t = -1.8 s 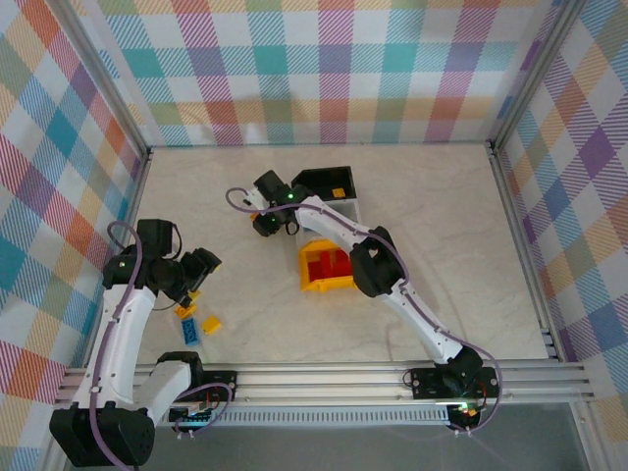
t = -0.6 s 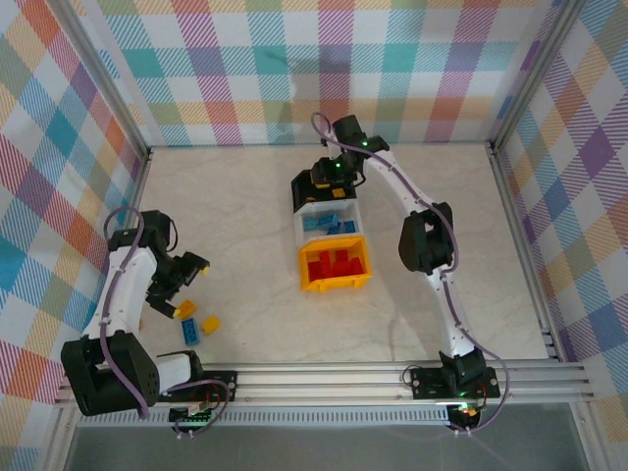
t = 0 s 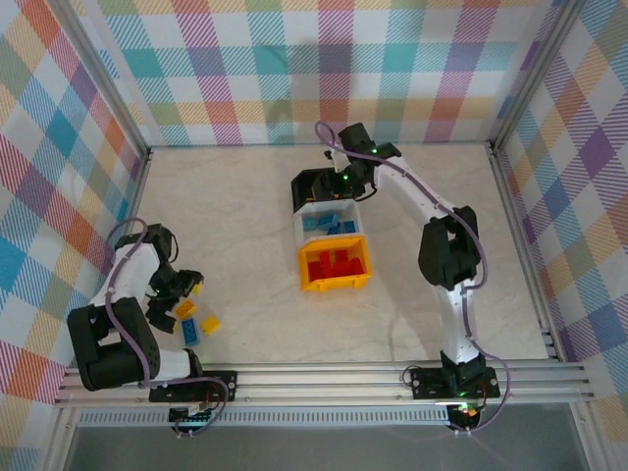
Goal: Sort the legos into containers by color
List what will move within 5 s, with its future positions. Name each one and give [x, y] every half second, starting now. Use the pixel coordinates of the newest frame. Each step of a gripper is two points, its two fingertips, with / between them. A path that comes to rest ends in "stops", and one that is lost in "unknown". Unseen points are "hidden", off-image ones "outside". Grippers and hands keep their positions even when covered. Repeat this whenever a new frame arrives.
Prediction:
long yellow lego brick: [185, 308] [186, 309] [186, 307] hidden [192, 282] [192, 282] [195, 278] [226, 246] [300, 185] [317, 186] hidden
robot's left gripper: [175, 326]/[195, 295] [181, 327]/[199, 298] [187, 323]/[201, 300] [197, 307]/[208, 292] [201, 289]/[221, 269] [182, 292]/[204, 271] [193, 288]/[203, 278] [223, 244]/[230, 237] [304, 178]/[311, 171] [301, 194]/[318, 178] [165, 260]/[185, 234]
robot's right gripper: [317, 196]/[335, 194] [311, 203]/[329, 200] [311, 201]/[329, 197] [306, 203]/[324, 200] [304, 205]/[322, 202] [295, 204]/[314, 202] [295, 202]/[314, 200] [317, 212]/[337, 210] [337, 212]/[357, 213] [331, 218]/[351, 219] [260, 280]/[279, 272]

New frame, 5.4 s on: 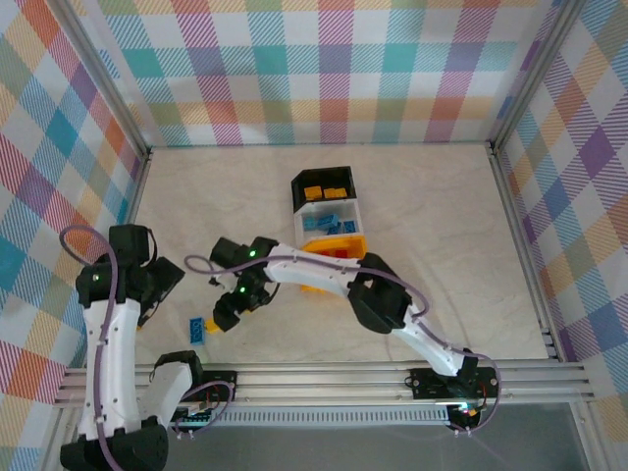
square yellow lego brick: [214, 324] [214, 324] [210, 327] [207, 329] [207, 329] [207, 329] [211, 327] [227, 314] [242, 300] stops
robot's left gripper: [146, 307]/[171, 278] [140, 325]/[166, 293] [131, 321]/[159, 288] [137, 345]/[169, 312] [145, 344]/[181, 318] [165, 344]/[199, 326] [181, 353]/[210, 328] [211, 333]/[238, 309] [242, 286]/[271, 266] [222, 307]/[254, 297] [229, 304]/[258, 300]
robot's right gripper: [227, 326]/[247, 311] [211, 330]/[232, 315] [197, 328]/[205, 325] [212, 317]/[225, 313] [274, 266]/[291, 266] [301, 246]/[317, 246] [309, 240]/[324, 242] [316, 237]/[330, 240] [314, 238]/[329, 241] [312, 240]/[327, 243] [317, 240]/[333, 243]

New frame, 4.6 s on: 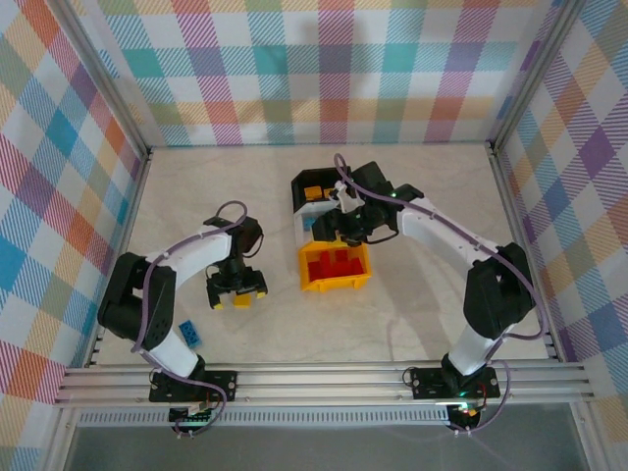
square yellow lego brick: [242, 300] [242, 300] [245, 298] [246, 297] [246, 297] [244, 296] [244, 296] [256, 263] [291, 205] [308, 196] [310, 197]
robot's left gripper: [224, 306]/[256, 298] [230, 303]/[258, 300] [237, 301]/[256, 299] [236, 294]/[255, 292] [230, 301]/[252, 299] [238, 302]/[254, 301] [243, 301]/[249, 301] [251, 278]/[256, 278] [295, 204]/[299, 203] [308, 199]/[317, 195] [282, 206]/[306, 199]
robot's right gripper: [313, 239]/[328, 243] [318, 240]/[334, 244] [317, 244]/[334, 248] [314, 239]/[332, 242] [312, 238]/[331, 240] [314, 242]/[332, 245] [314, 244]/[332, 247] [321, 241]/[339, 244] [343, 233]/[362, 237] [349, 239]/[367, 243] [340, 239]/[359, 244]

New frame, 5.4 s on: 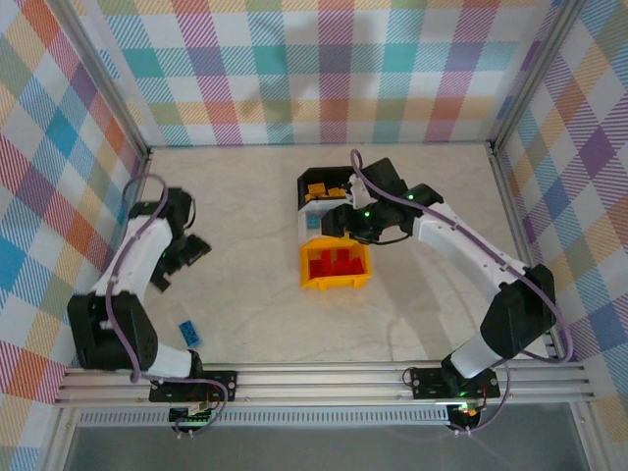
rounded yellow lego brick: hidden hidden hidden hidden hidden hidden [158, 307] [237, 218] [267, 207] [297, 195] [315, 188]
robot's left gripper: [170, 284]/[199, 259] [151, 330]/[165, 297] [144, 332]/[150, 297] [133, 339]/[134, 307] [133, 341]/[135, 315] [131, 330]/[132, 320] [152, 310]/[155, 300] [231, 222]/[238, 216] [303, 178]/[310, 173] [305, 186]/[323, 173] [213, 211]/[235, 193]
robot's right gripper: [323, 232]/[340, 237] [312, 226]/[329, 229] [303, 228]/[320, 231] [298, 228]/[315, 231] [292, 227]/[310, 231] [289, 228]/[306, 232] [288, 233]/[305, 237] [310, 232]/[327, 236] [347, 239]/[363, 243] [346, 239]/[364, 244] [292, 264]/[308, 261]

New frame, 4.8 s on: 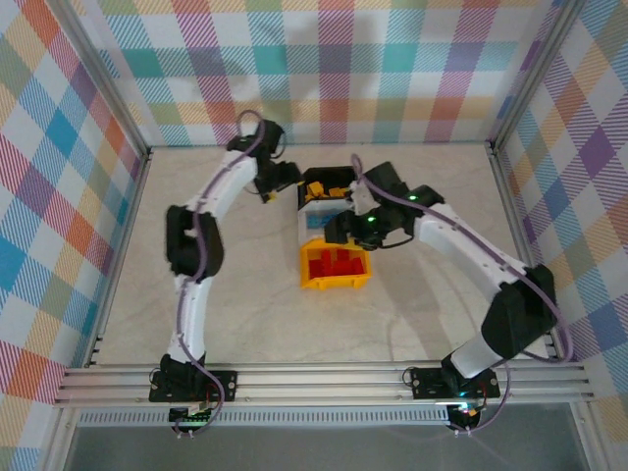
blue lego brick: hidden hidden [189, 335] hidden hidden hidden [246, 274] [245, 273] [245, 273] [255, 266] [282, 211]
robot's left gripper: [275, 196]/[296, 183] [149, 261]/[174, 237] [127, 289]/[157, 264] [118, 290]/[151, 267] [116, 298]/[150, 275] [134, 309]/[166, 287] [191, 303]/[224, 282] [219, 279]/[249, 259] [236, 279]/[258, 263] [249, 269]/[257, 262] [279, 213]/[287, 206]
robot's right gripper: [325, 242]/[342, 246] [250, 299]/[259, 284] [177, 301]/[181, 297] [169, 350]/[176, 350] [171, 341]/[181, 340] [220, 280]/[235, 280] [271, 261]/[290, 260] [296, 257]/[315, 256] [309, 258]/[328, 259] [316, 251]/[334, 252] [353, 236]/[370, 242]

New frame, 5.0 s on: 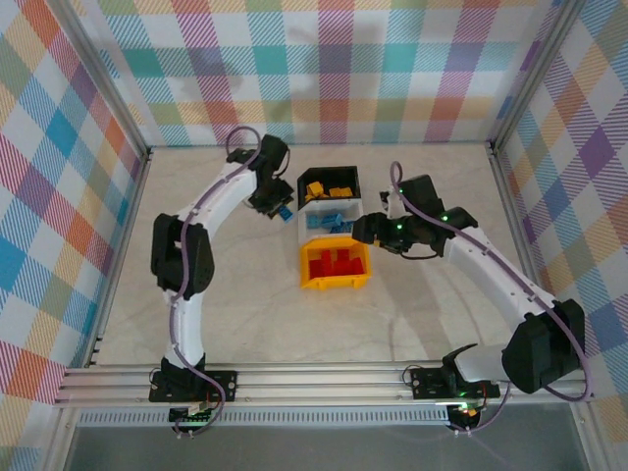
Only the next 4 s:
blue lego brick: [282, 211] [315, 215] [316, 225] stops
robot's left gripper: [278, 214]/[286, 207] [319, 211]/[332, 202] [301, 210]/[324, 199] [186, 236]/[219, 215] [182, 252]/[215, 237] [193, 240]/[227, 235] [204, 243]/[236, 241] [203, 236]/[235, 234] [203, 236]/[235, 234]
robot's right gripper: [352, 236]/[369, 242] [363, 240]/[380, 248] [365, 233]/[382, 242] [388, 211]/[412, 215] [418, 228]/[443, 231] [414, 224]/[439, 223] [411, 224]/[435, 223] [406, 234]/[435, 230] [411, 227]/[442, 226]

